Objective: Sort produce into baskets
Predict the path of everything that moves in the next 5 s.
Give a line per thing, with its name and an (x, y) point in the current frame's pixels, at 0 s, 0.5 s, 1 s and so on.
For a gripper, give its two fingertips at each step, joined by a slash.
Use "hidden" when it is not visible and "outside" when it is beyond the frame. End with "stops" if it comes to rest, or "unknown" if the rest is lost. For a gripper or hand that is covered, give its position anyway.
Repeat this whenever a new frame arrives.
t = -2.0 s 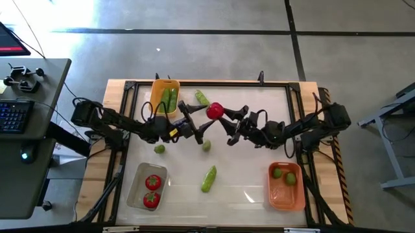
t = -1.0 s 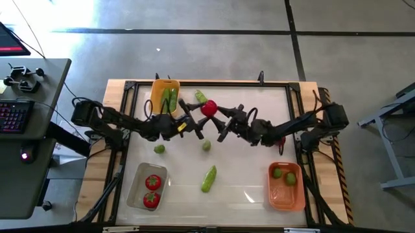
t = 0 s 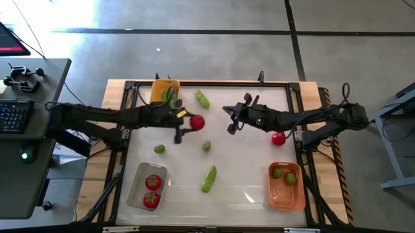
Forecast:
red tomato: (197, 122) (166, 147) (147, 169) (142, 179) (138, 186) (135, 188) (135, 188) (137, 188) stops
robot's left gripper: (198, 118)/(198, 128) (167, 142)/(166, 152) (145, 166)/(143, 176) (140, 174)/(140, 183) (137, 183)/(135, 192) (135, 183)/(134, 195) (136, 183)/(136, 195) (137, 181)/(136, 194) (145, 177)/(142, 190) (142, 175)/(141, 182) (144, 182)/(144, 184)

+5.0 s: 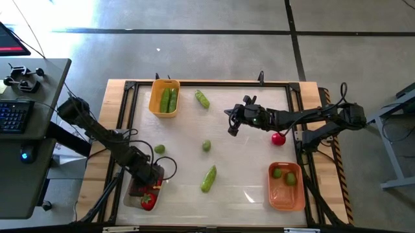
robot's left gripper: (144, 182)/(144, 184) (144, 182)/(144, 183) (169, 171)/(169, 171) (189, 148)/(189, 148) (200, 139)/(200, 139) (212, 138)/(212, 138) (210, 140)/(210, 140) (205, 139)/(205, 139) (198, 129)/(198, 129) (187, 131)/(187, 131) (187, 131)/(187, 131)
robot's right gripper: (225, 111)/(225, 111) (225, 112)/(225, 112) (226, 111)/(226, 111) (227, 110)/(227, 110) (244, 120)/(244, 120) (246, 125)/(246, 125) (238, 130)/(238, 130) (223, 129)/(223, 129) (216, 124)/(216, 124) (212, 139)/(215, 133) (204, 148)/(207, 136)

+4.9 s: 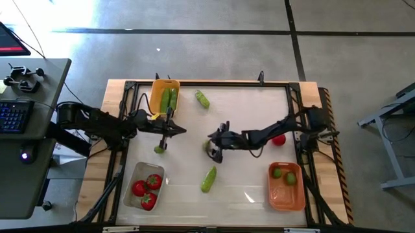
green lime: (206, 146) (220, 149) (233, 152) (247, 155) hidden hidden hidden hidden (276, 183) stops
robot's left gripper: (187, 131)/(187, 131) (187, 132)/(187, 132) (187, 131)/(187, 131) (187, 131)/(187, 131) (187, 129)/(187, 129) (188, 127)/(188, 127) (191, 125)/(191, 125) (191, 125)/(191, 125) (188, 119)/(188, 119) stops
robot's right gripper: (205, 148)/(208, 137) (204, 150)/(206, 139) (208, 147)/(210, 140) (243, 157)/(247, 151) (276, 178)/(281, 173) (283, 184)/(290, 180) (276, 187)/(283, 183) (271, 184)/(279, 177) (258, 165)/(264, 155) (215, 130)/(220, 120) (202, 119)/(207, 111)

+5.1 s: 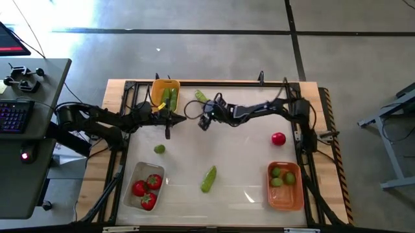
light green cucumber: (202, 99) (202, 99) (202, 99) (200, 104) (196, 107) (194, 106) (191, 107) (189, 107) (191, 107) (196, 110) (199, 120)
robot's left gripper: (187, 119)/(187, 119) (186, 120)/(186, 120) (186, 122)/(186, 122) (186, 122)/(186, 122) (186, 124)/(186, 124) (187, 127)/(187, 127) (187, 129)/(187, 129) (188, 135)/(188, 135) (188, 135)/(188, 135) (187, 136)/(187, 136) (191, 131)/(191, 131)
robot's right gripper: (200, 115)/(206, 108) (203, 102)/(210, 96) (202, 106)/(208, 101) (205, 114)/(211, 110) (203, 118)/(208, 111) (197, 111)/(199, 103) (195, 112)/(196, 104) (198, 117)/(199, 110) (204, 118)/(205, 113) (198, 119)/(200, 115) (200, 121)/(202, 117)

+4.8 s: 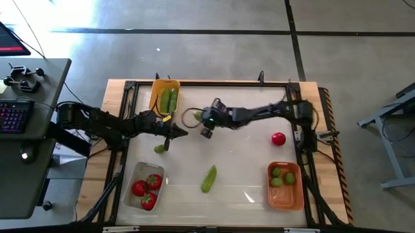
light green cucumber: (200, 118) (196, 123) (198, 118) (198, 122) (197, 125) (197, 124) (196, 124) (175, 107) (161, 99) (158, 99) (157, 101)
robot's left gripper: (188, 134)/(188, 134) (195, 129)/(194, 132) (198, 119)/(198, 129) (198, 113)/(198, 124) (197, 113)/(197, 124) (198, 116)/(197, 127) (197, 119)/(196, 125) (185, 104)/(186, 108) (158, 88)/(162, 90) (159, 92)/(164, 94) (157, 90)/(164, 96)
robot's right gripper: (203, 121)/(205, 117) (198, 125)/(199, 121) (199, 124)/(200, 119) (199, 127)/(201, 122) (199, 129)/(201, 124) (199, 128)/(201, 124) (199, 128)/(201, 123) (201, 123)/(206, 114) stops

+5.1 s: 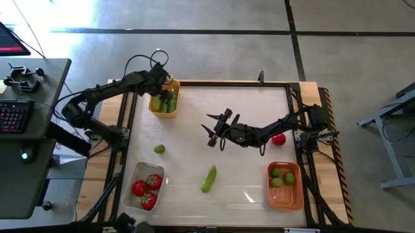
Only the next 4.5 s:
green lime: (160, 149) (160, 149) (160, 149) (160, 149) (160, 149) hidden hidden hidden (170, 161) (183, 165)
robot's left gripper: (156, 89)/(164, 95) (159, 95)/(164, 99) (161, 98)/(164, 100) (172, 105)/(173, 107) (173, 145)/(173, 148) (157, 146)/(156, 153) (158, 140)/(158, 151) (156, 143)/(157, 153) (171, 161)/(170, 166) (183, 164)/(182, 168)
robot's right gripper: (202, 124)/(207, 115) (203, 124)/(206, 117) (204, 121)/(205, 120) (205, 120)/(206, 119) (205, 119)/(205, 118) (207, 126)/(207, 126) (208, 138)/(208, 137) (209, 140)/(209, 139) (206, 154)/(207, 150) (196, 168)/(196, 157)

